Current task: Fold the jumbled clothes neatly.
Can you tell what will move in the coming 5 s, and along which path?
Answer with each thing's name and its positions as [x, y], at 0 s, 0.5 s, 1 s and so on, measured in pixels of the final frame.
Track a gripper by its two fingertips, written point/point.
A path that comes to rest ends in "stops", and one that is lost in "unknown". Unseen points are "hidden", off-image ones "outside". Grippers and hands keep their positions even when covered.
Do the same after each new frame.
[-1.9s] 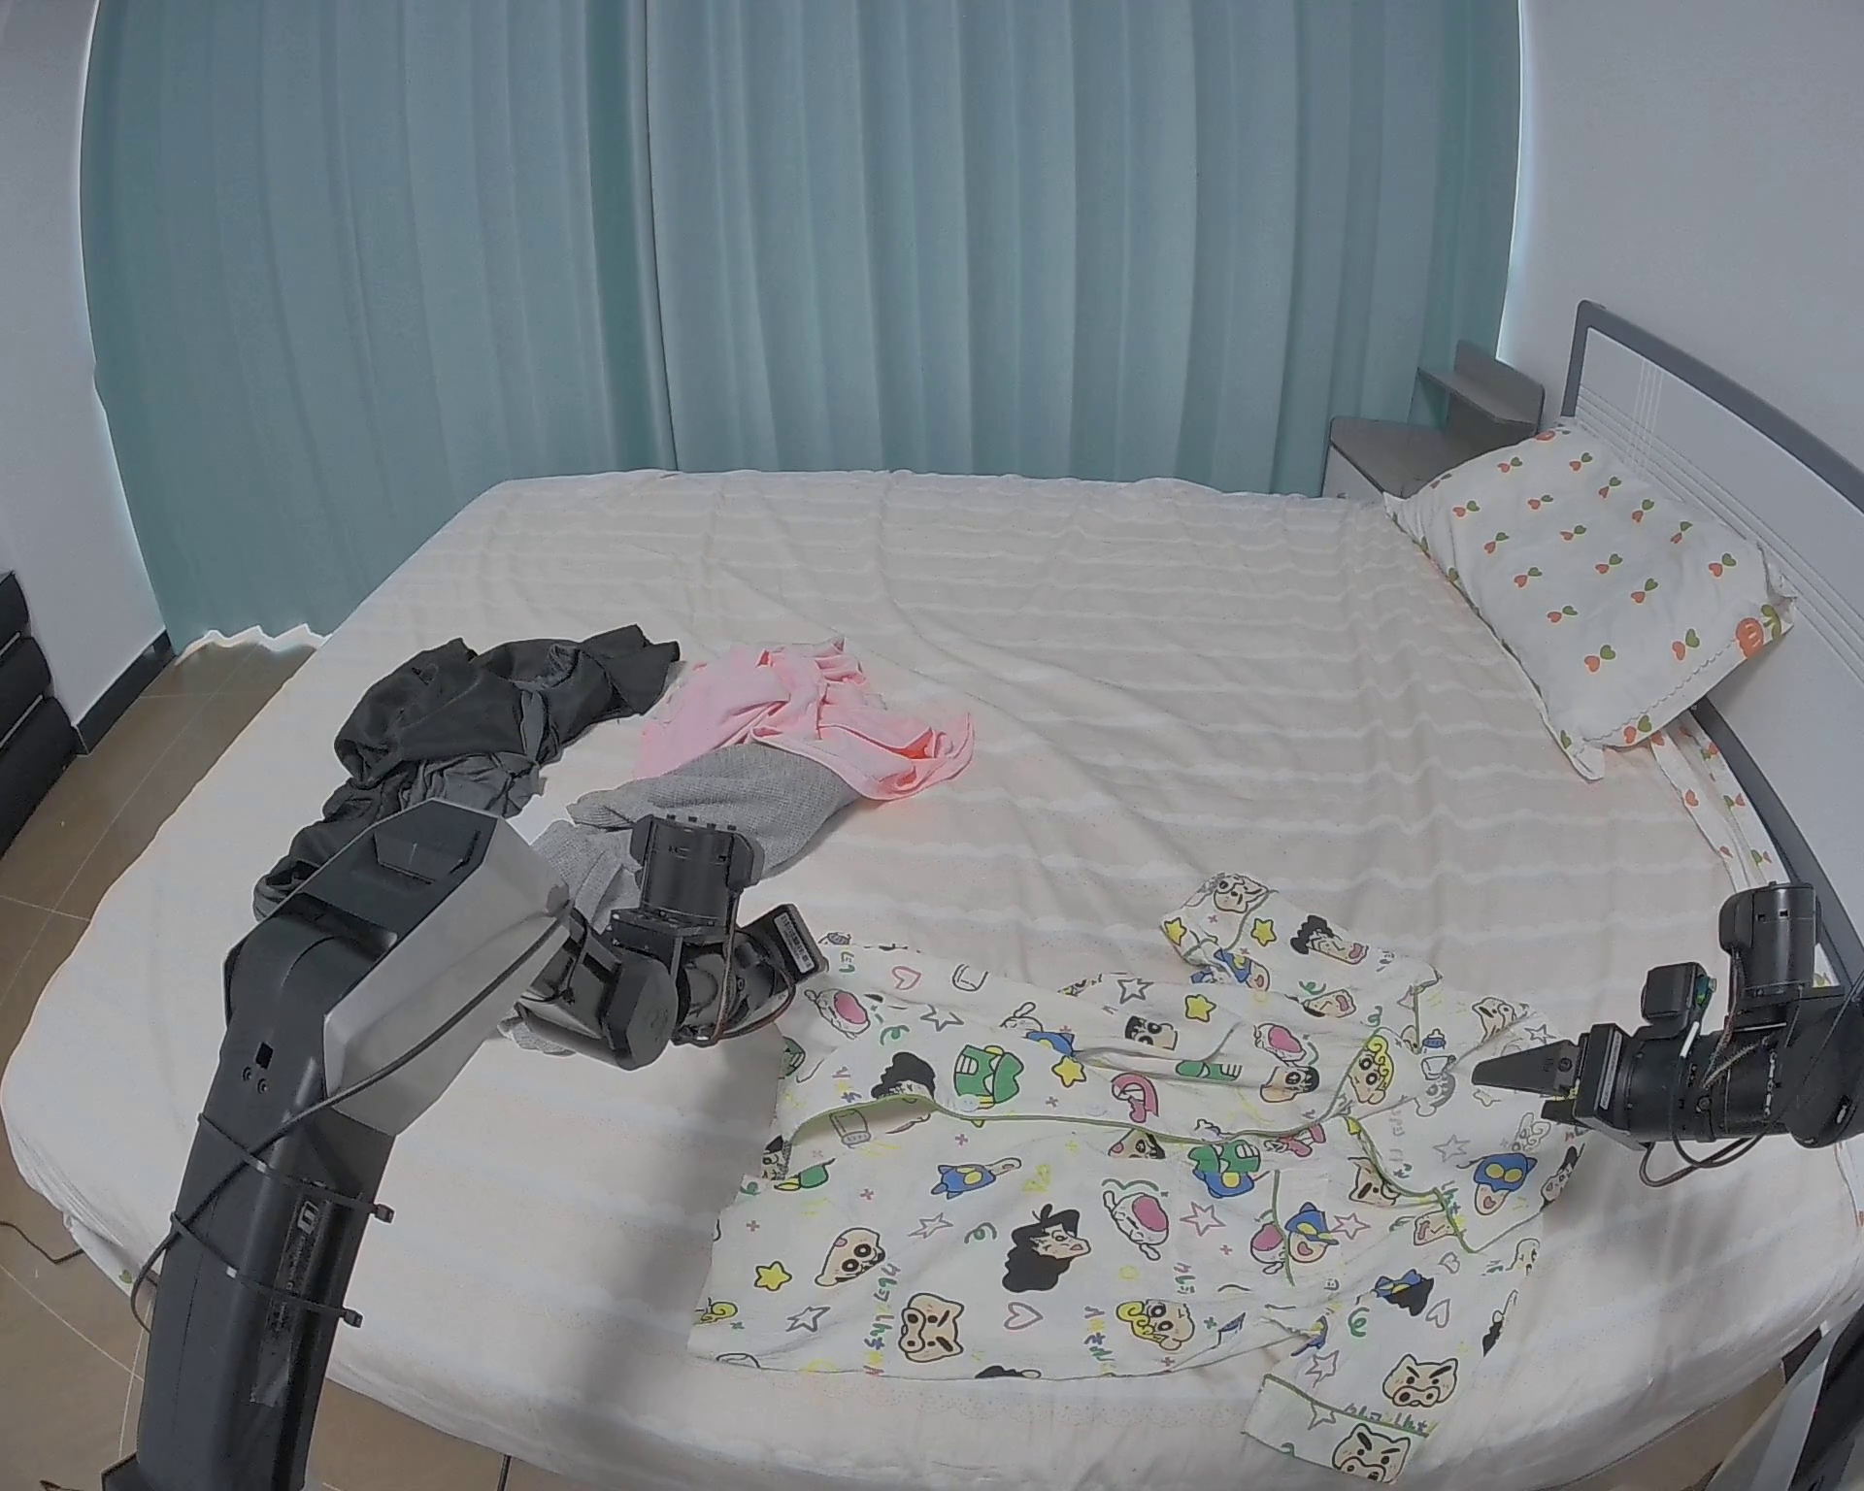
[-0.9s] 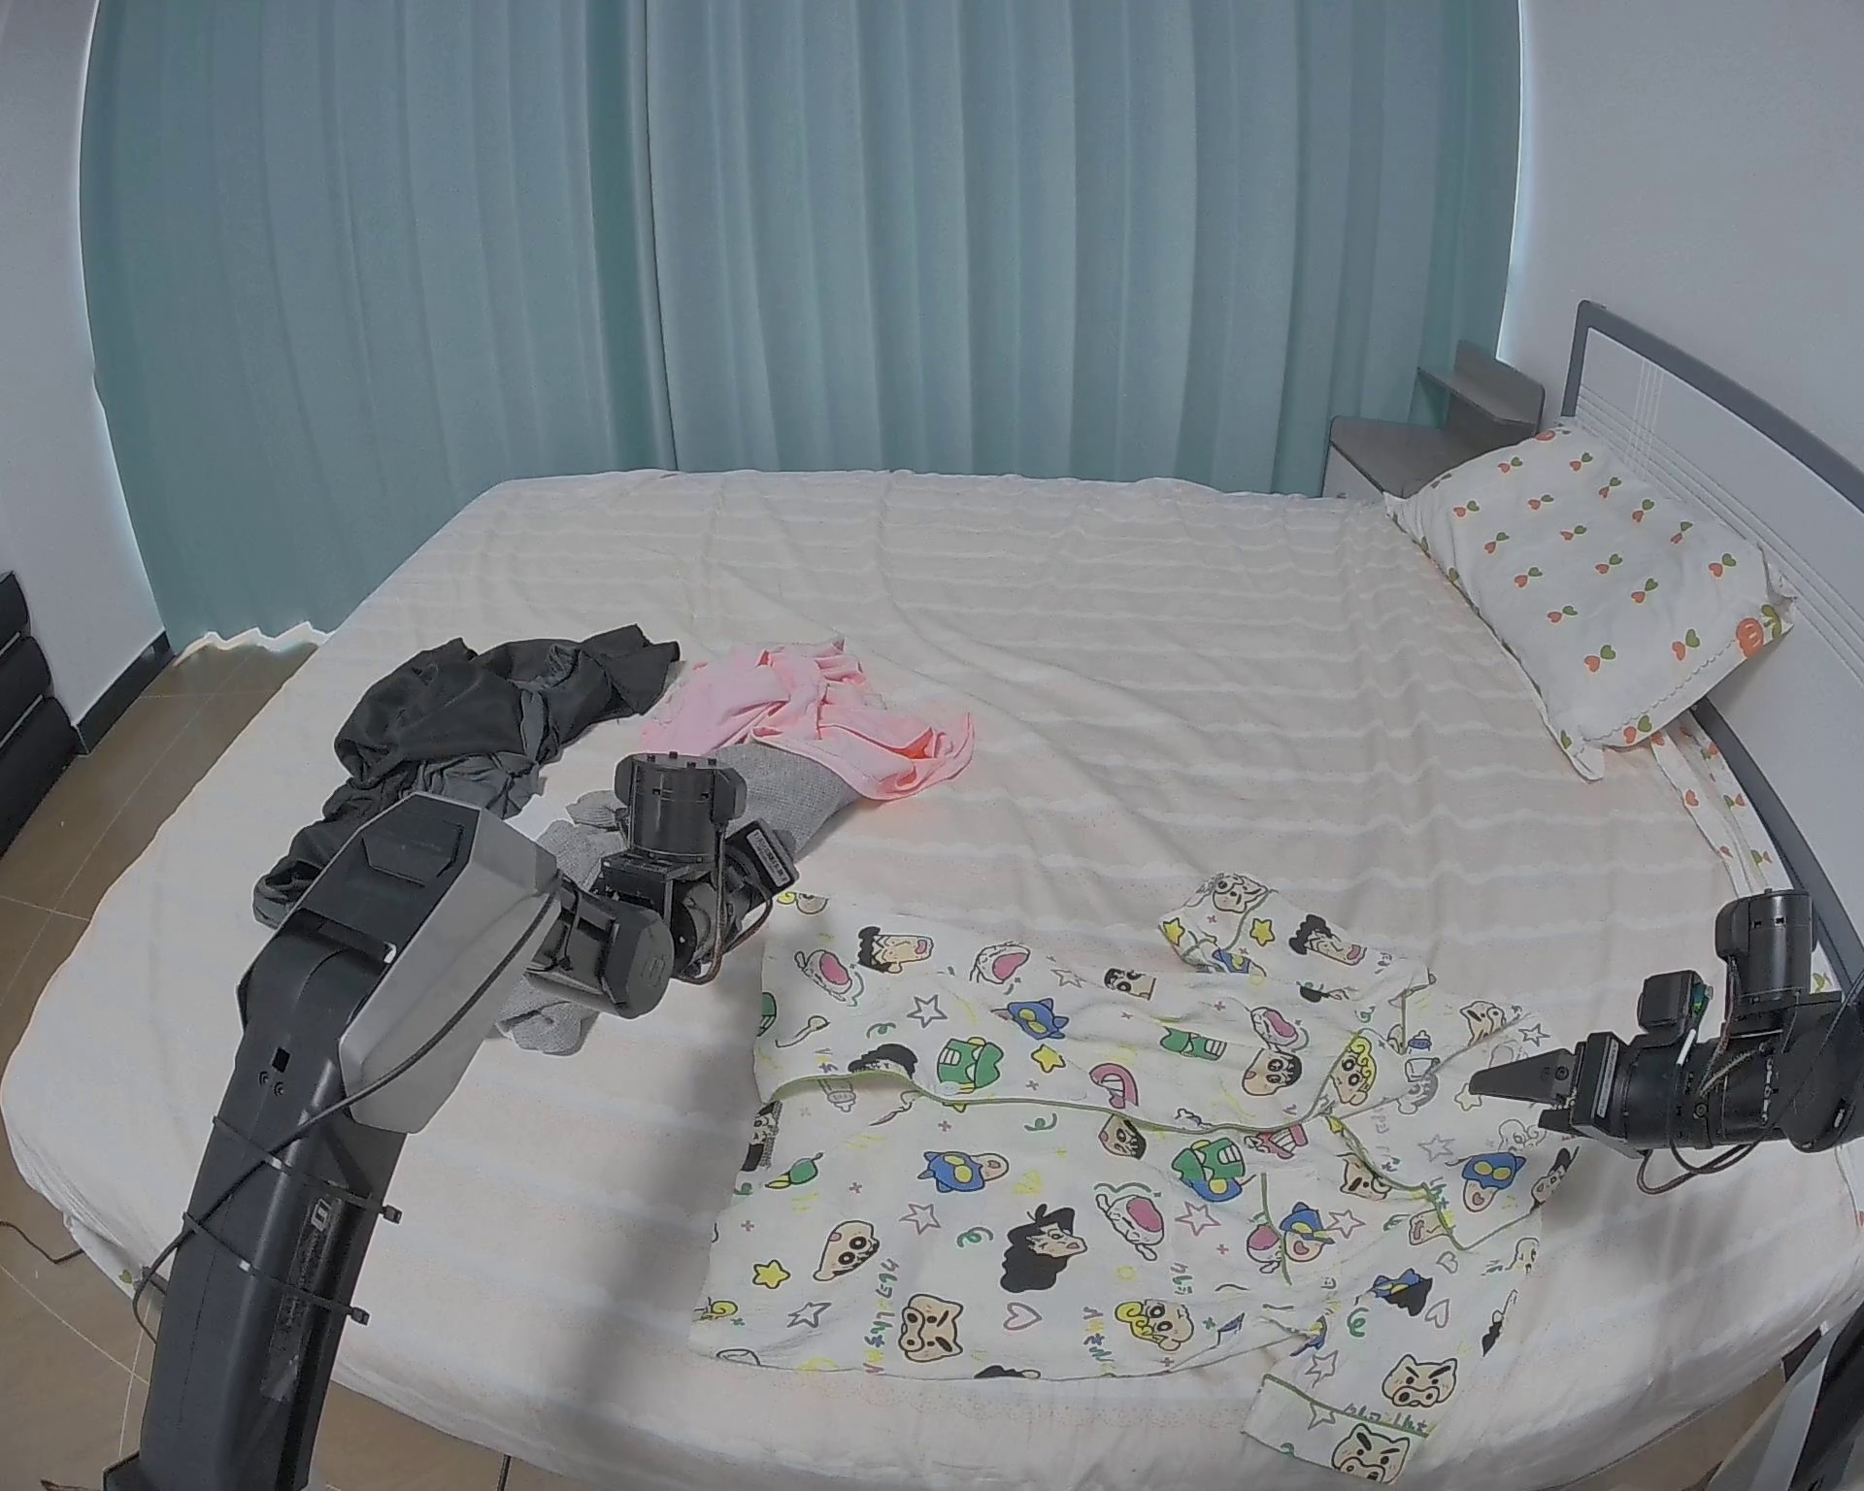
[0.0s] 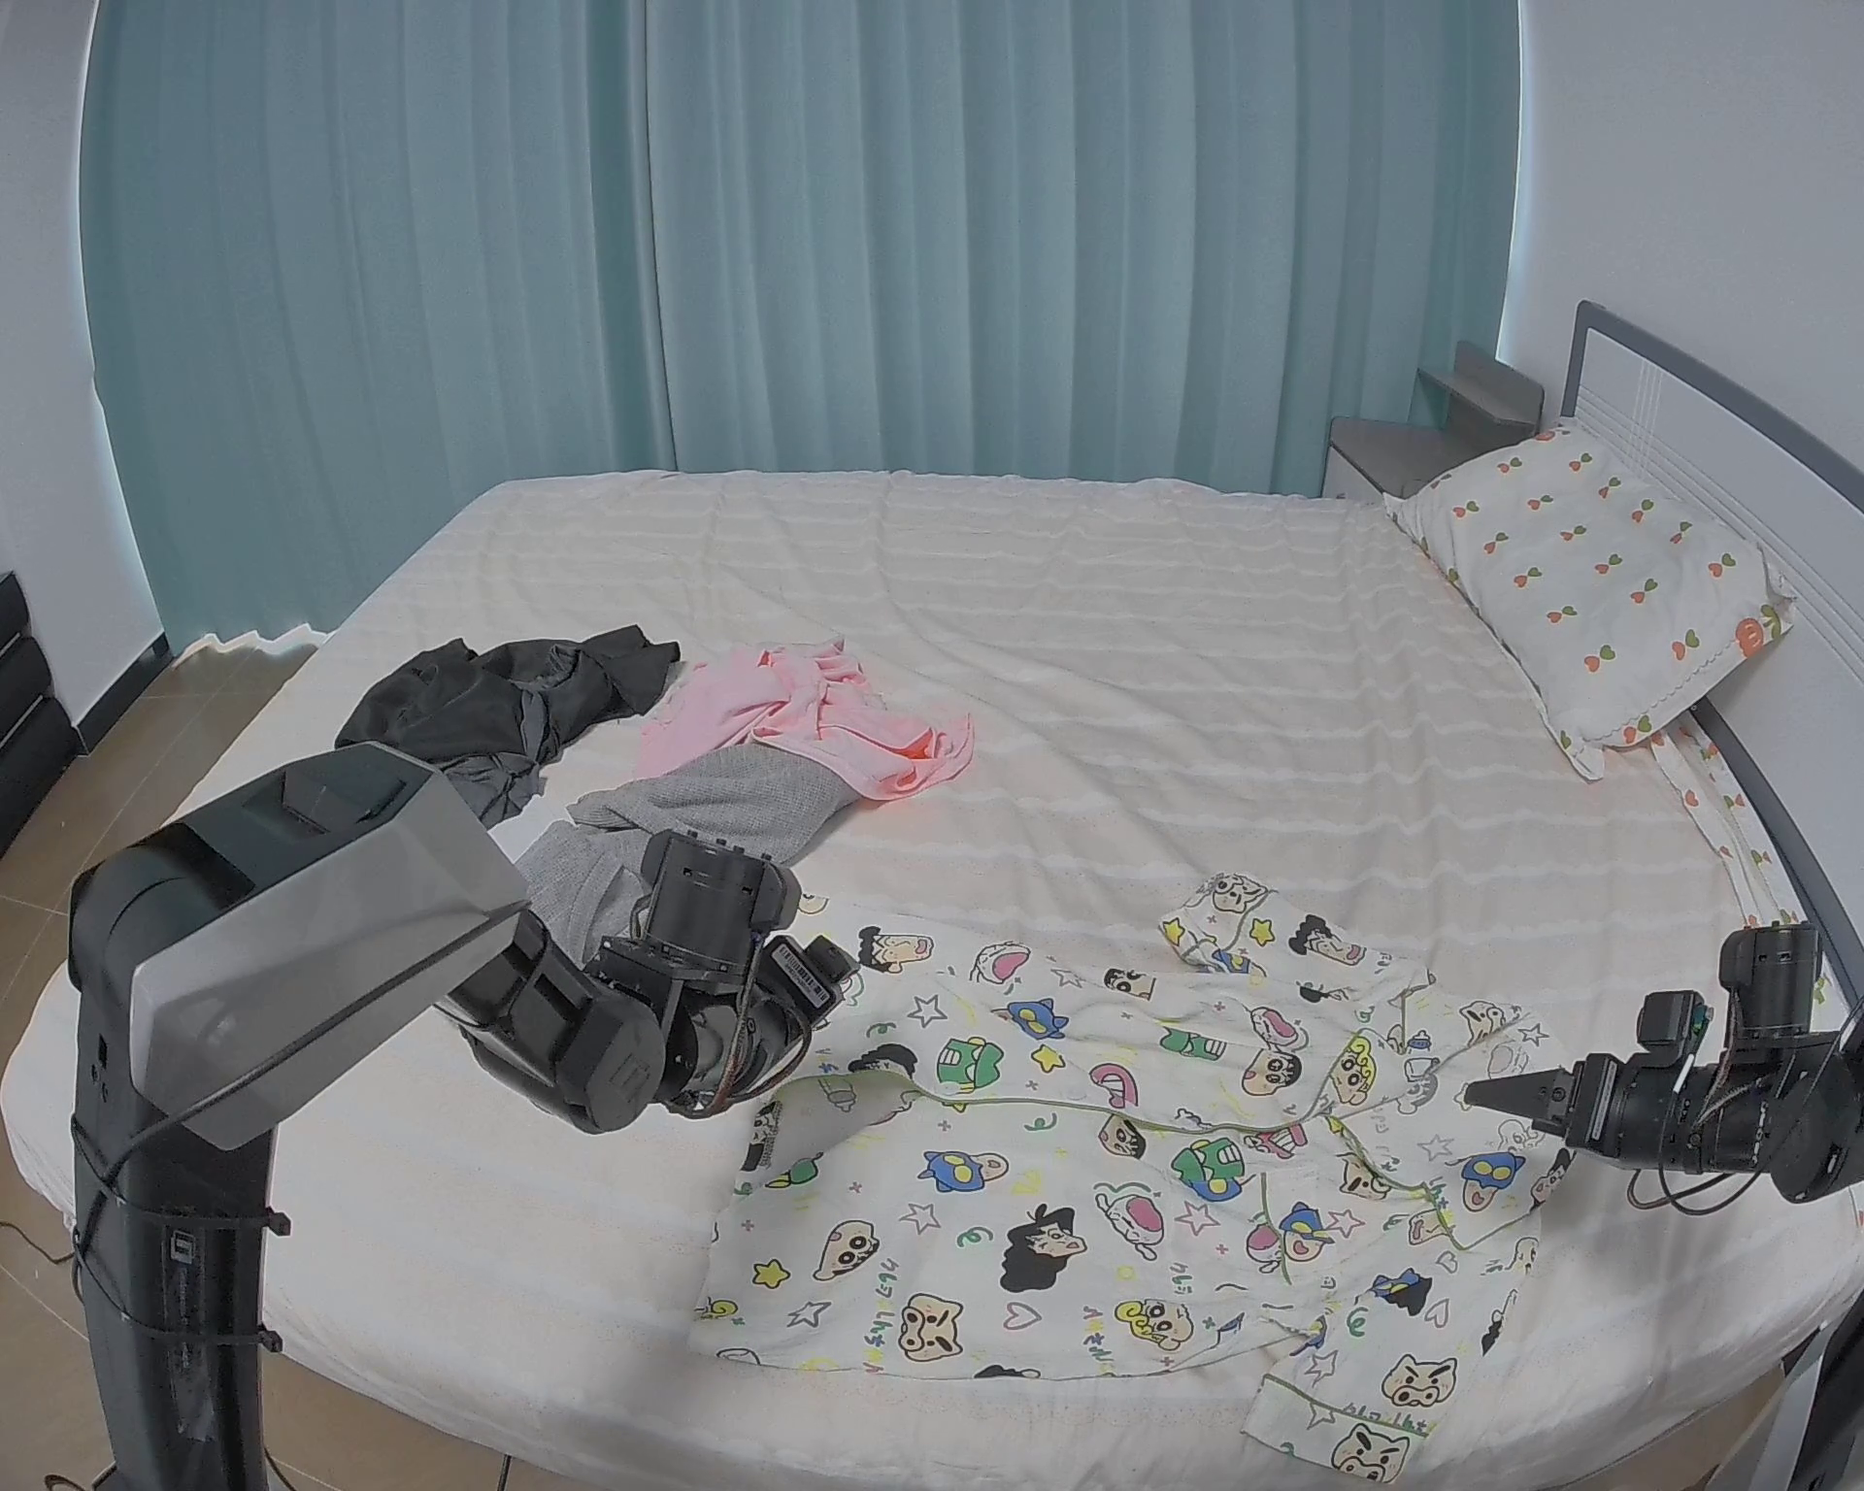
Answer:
white cartoon-print pajama shirt: [1130, 1156] [1130, 1156] [1130, 1156] [1130, 1156] [1129, 1158] [1127, 1159] [1127, 1159] [1127, 1159] [1127, 1159] [1124, 1119] [1118, 1068]
robot's left gripper: [756, 1066]/[854, 975] [773, 1107]/[878, 1021] [767, 1120]/[885, 1054] [785, 1094]/[885, 1039] [801, 1088]/[806, 1086] [781, 1095]/[799, 1088] [714, 1154]/[842, 1102] [715, 1200]/[842, 1134] [706, 1212]/[822, 1141] [708, 1234]/[818, 1160] [700, 1239]/[807, 1164]
robot's right gripper: [1468, 1097]/[1533, 1126] [1461, 1116]/[1527, 1144] [1461, 1111]/[1526, 1139] [1462, 1106]/[1527, 1133] [1462, 1111]/[1527, 1139] [1462, 1116]/[1527, 1143] [1461, 1125]/[1524, 1152] [1487, 1087]/[1547, 1119] [1488, 1188]/[1555, 1199] [1471, 1282]/[1541, 1276] [1415, 1313]/[1494, 1294]

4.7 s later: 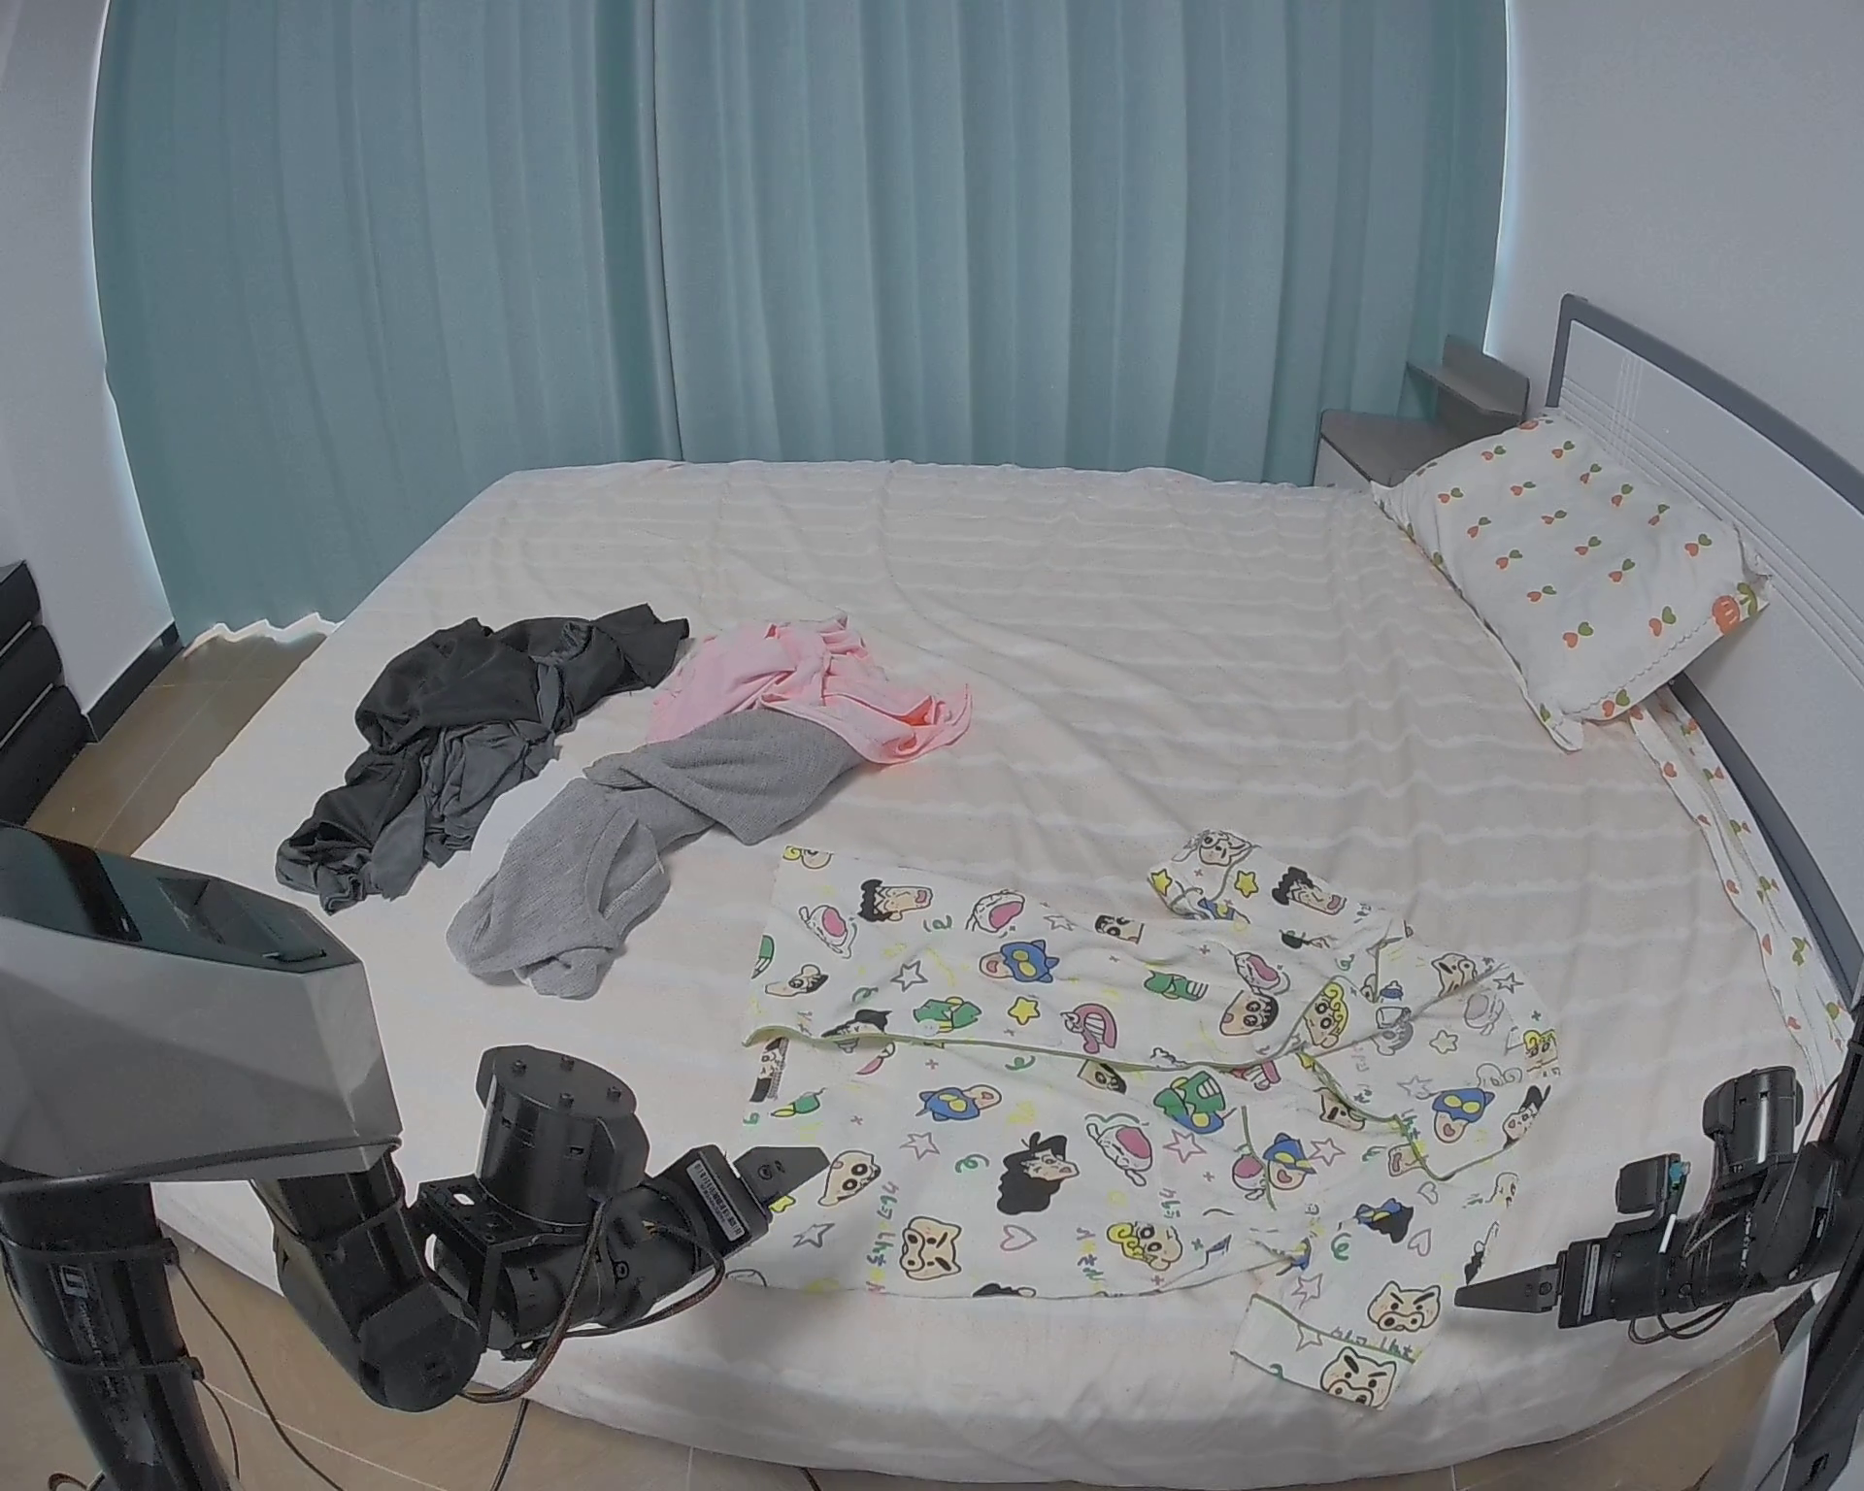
white cartoon-print pajama shirt: [1121, 1092] [1115, 1052] [1113, 1037] [1113, 1037] [1114, 1037] [1119, 1040] [1125, 1044] [1132, 1048] stops
robot's left gripper: [706, 1238]/[815, 1165] [692, 1234]/[797, 1158] [682, 1228]/[787, 1151] [683, 1228]/[787, 1151] [682, 1229]/[786, 1152] [686, 1234]/[792, 1159] [685, 1252]/[797, 1185] [667, 1228]/[785, 1170] [603, 1131]/[701, 1054] [662, 1065]/[761, 979] [748, 1072]/[848, 987]
robot's right gripper: [1457, 1297]/[1528, 1289] [1370, 1290]/[1456, 1274] [1305, 1323]/[1405, 1309] [1275, 1318]/[1376, 1306] [1354, 1308]/[1359, 1308] [1414, 1342]/[1419, 1341] [1464, 1340]/[1469, 1339] [1495, 1355]/[1500, 1354] [1515, 1359]/[1520, 1357] [1505, 1369]/[1545, 1354] [1453, 1316]/[1545, 1286]

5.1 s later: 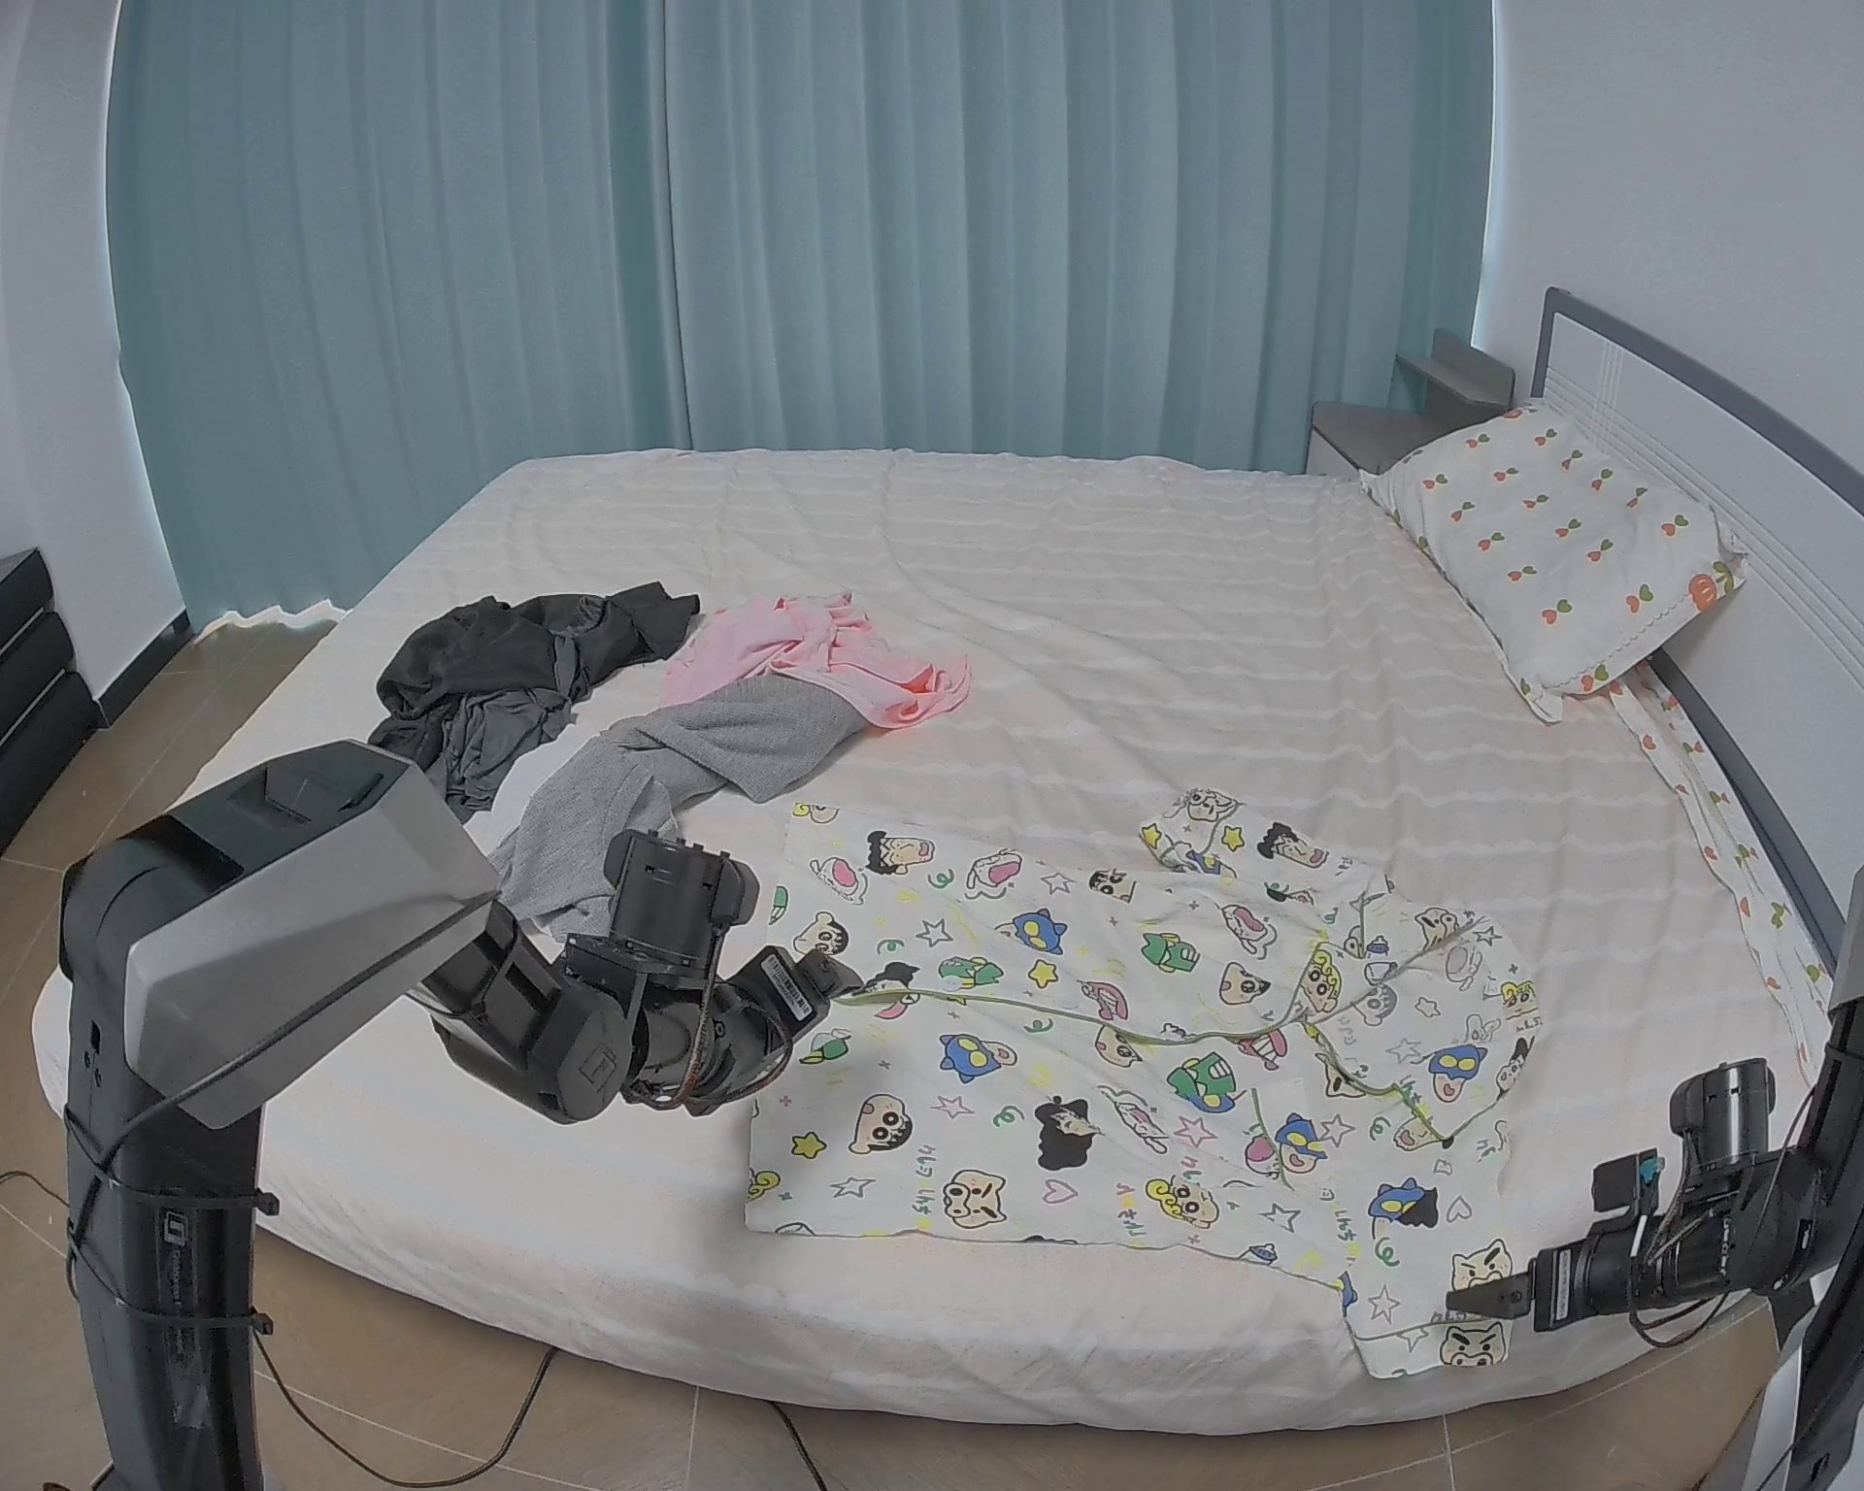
white cartoon-print pajama shirt: [1142, 1057] [1145, 1098] [1149, 1140] [1113, 1159] [1062, 1172] [1058, 1224] stops
robot's right gripper: [1451, 1289]/[1542, 1268] [1448, 1158]/[1532, 1168] [1452, 1140]/[1535, 1151] [1453, 1139]/[1536, 1150] [1454, 1130]/[1536, 1142] [1415, 1025]/[1495, 1047] [1304, 952]/[1388, 975] [1229, 961]/[1317, 973] [1197, 983]/[1284, 992] [1249, 970]/[1252, 971] [1280, 906]/[1284, 907]

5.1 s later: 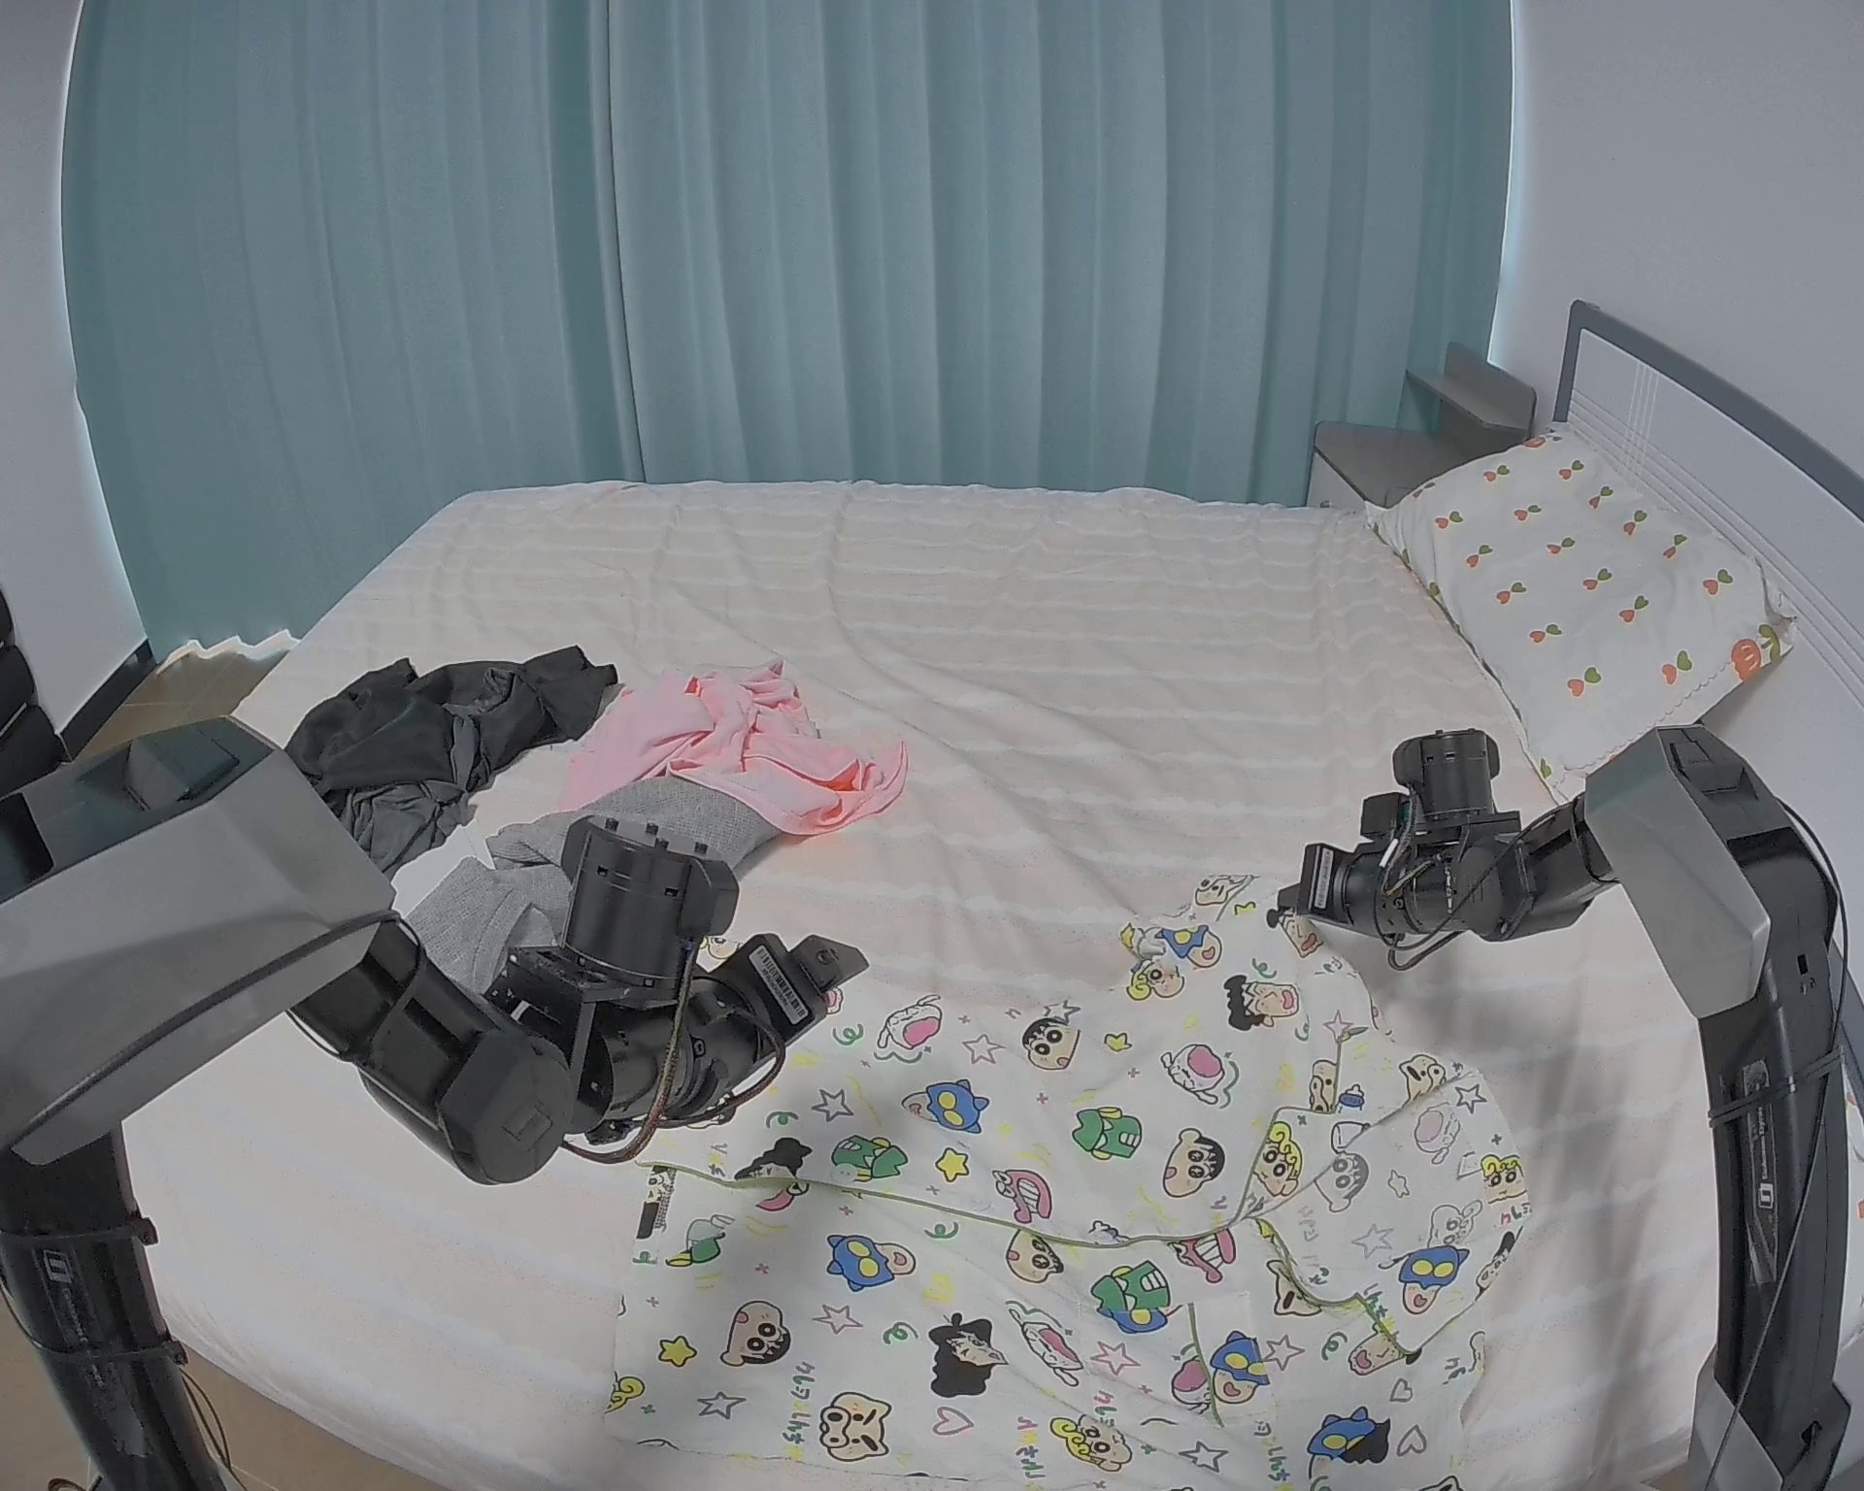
white cartoon-print pajama shirt: [1063, 1232] [1066, 1223] [1066, 1223] [1066, 1223] [1066, 1222] [1066, 1221] [1066, 1223] [1064, 1216] [1061, 1159] [1059, 1119] [1057, 1109]
robot's left gripper: [739, 1058]/[853, 970] [738, 1058]/[852, 969] [738, 1057]/[852, 968] [745, 1060]/[859, 972] [742, 1063]/[857, 975] [742, 1063]/[857, 975] [742, 1063]/[857, 976] [742, 1068]/[857, 980] [731, 1081]/[845, 995] [646, 1113]/[766, 1050] [633, 1108]/[746, 1043]
robot's right gripper: [1287, 894]/[1290, 895] [1310, 879]/[1313, 880] [1272, 850]/[1351, 891] [1228, 855]/[1310, 895] [1251, 914]/[1258, 917] [1275, 851]/[1278, 854] [1272, 850]/[1326, 884] [1291, 845]/[1370, 895] [1342, 944]/[1426, 989] [1360, 1036]/[1436, 1071] [1363, 1067]/[1439, 1101]

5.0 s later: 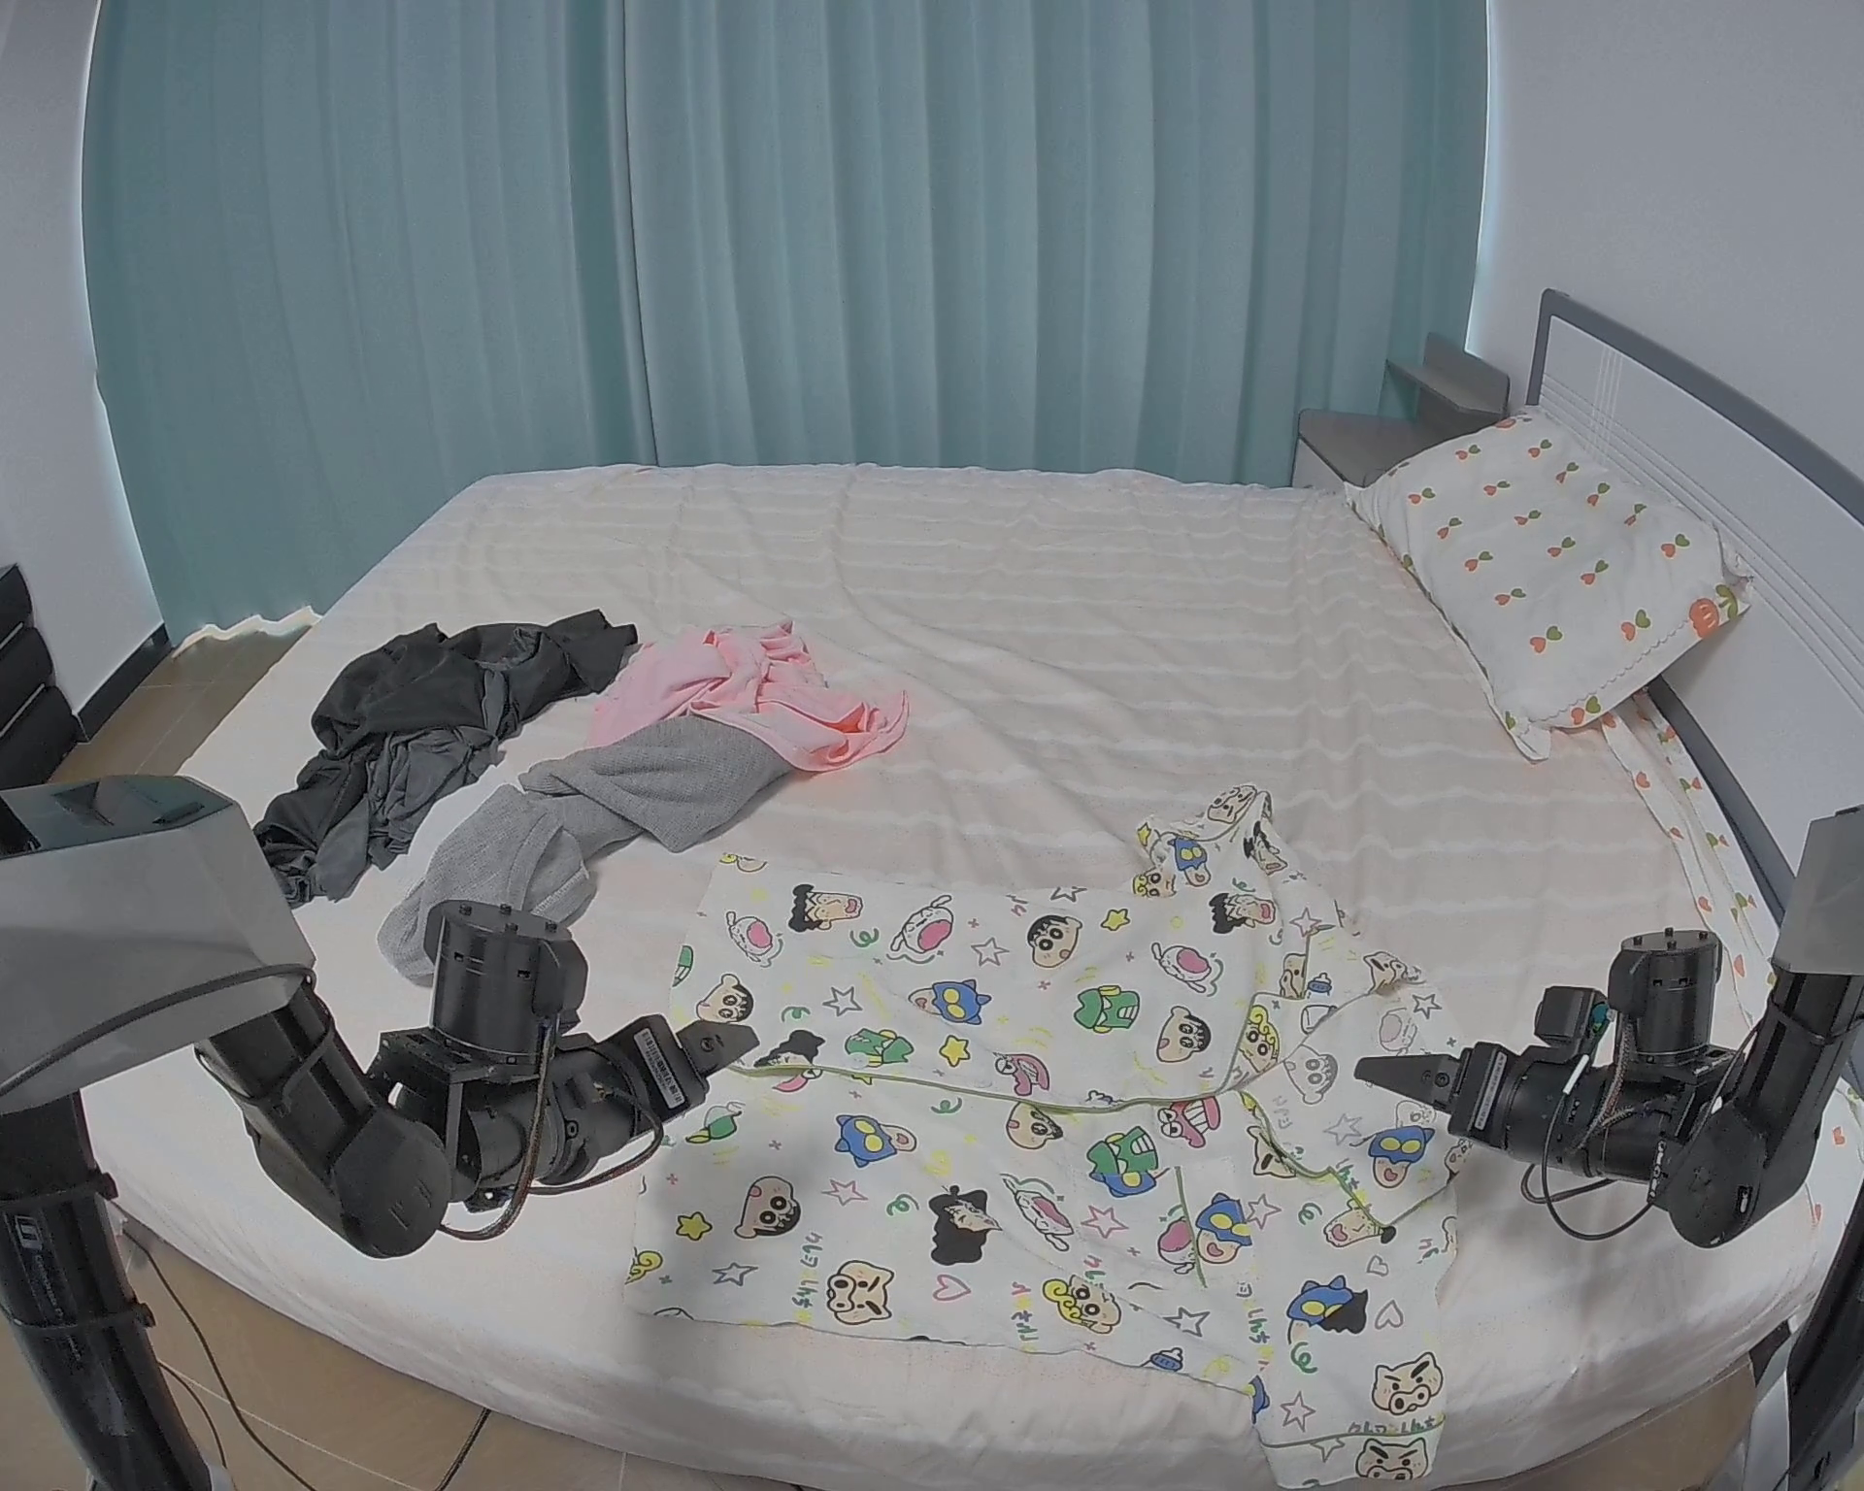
white cartoon-print pajama shirt: [1057, 1109] [1151, 1111] [1227, 1107] [1228, 1082] [1232, 1095] [1238, 1133] [1241, 1150] [1245, 1167] stops
robot's left gripper: [633, 1108]/[746, 1043] [628, 1110]/[739, 1045] [669, 1154]/[787, 1098] [688, 1162]/[806, 1103] [683, 1155]/[800, 1094] [682, 1156]/[800, 1096] [671, 1160]/[790, 1101] [668, 1156]/[786, 1096] [665, 1161]/[783, 1102] stops
robot's right gripper: [1363, 1067]/[1439, 1101] [1357, 1078]/[1434, 1110] [1340, 1093]/[1419, 1122] [1264, 1103]/[1360, 1119] [1152, 1119]/[1260, 1122] [1055, 1132]/[1174, 1137] [955, 1168]/[1086, 1165] [909, 1186]/[1044, 1178] [995, 1195]/[1004, 1194] [1066, 1253]/[1072, 1253] [1111, 1272]/[1118, 1272]

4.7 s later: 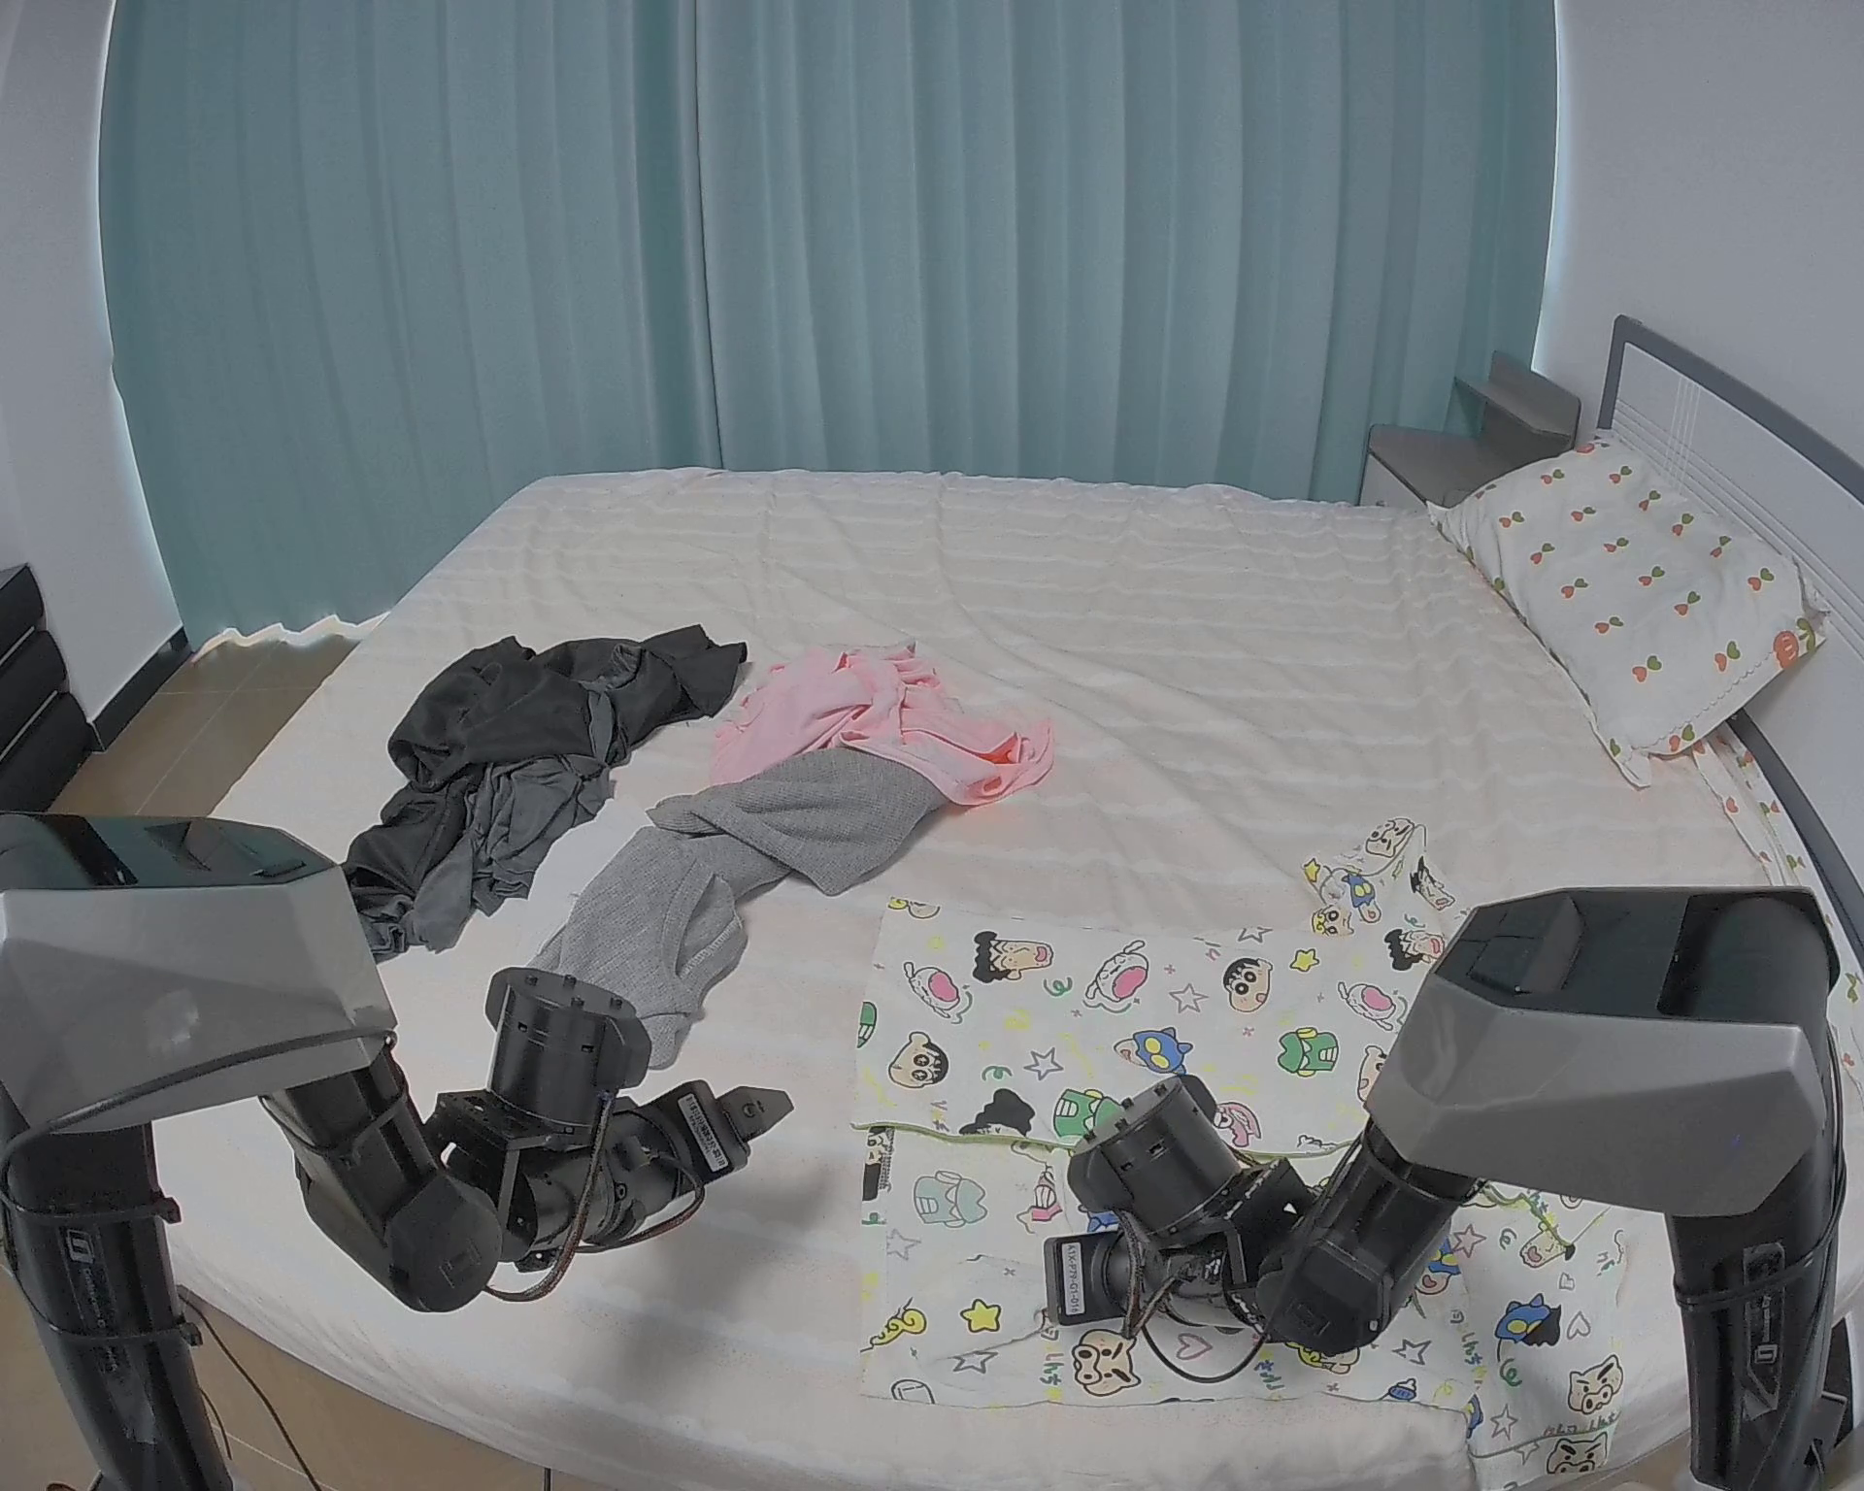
robot's left gripper: [661, 1167]/[779, 1108] [658, 1169]/[776, 1110] [658, 1167]/[776, 1108] [658, 1166]/[775, 1105] [658, 1167]/[775, 1107] [654, 1168]/[772, 1108] [654, 1157]/[770, 1096] [652, 1159]/[767, 1097] [755, 1194]/[872, 1127] [826, 1212]/[951, 1156] [845, 1225]/[970, 1167]
robot's right gripper: [1082, 1263]/[1088, 1262] [1098, 1279]/[1157, 1269] [1039, 1234]/[1184, 1212] [877, 1258]/[1021, 1207] [883, 1328]/[1017, 1268] [926, 1334]/[1064, 1285] [1011, 1400]/[1152, 1344] [901, 1256]/[1055, 1235] [918, 1225]/[1067, 1215] [1135, 1187]/[1264, 1188] [1205, 1195]/[1323, 1199]

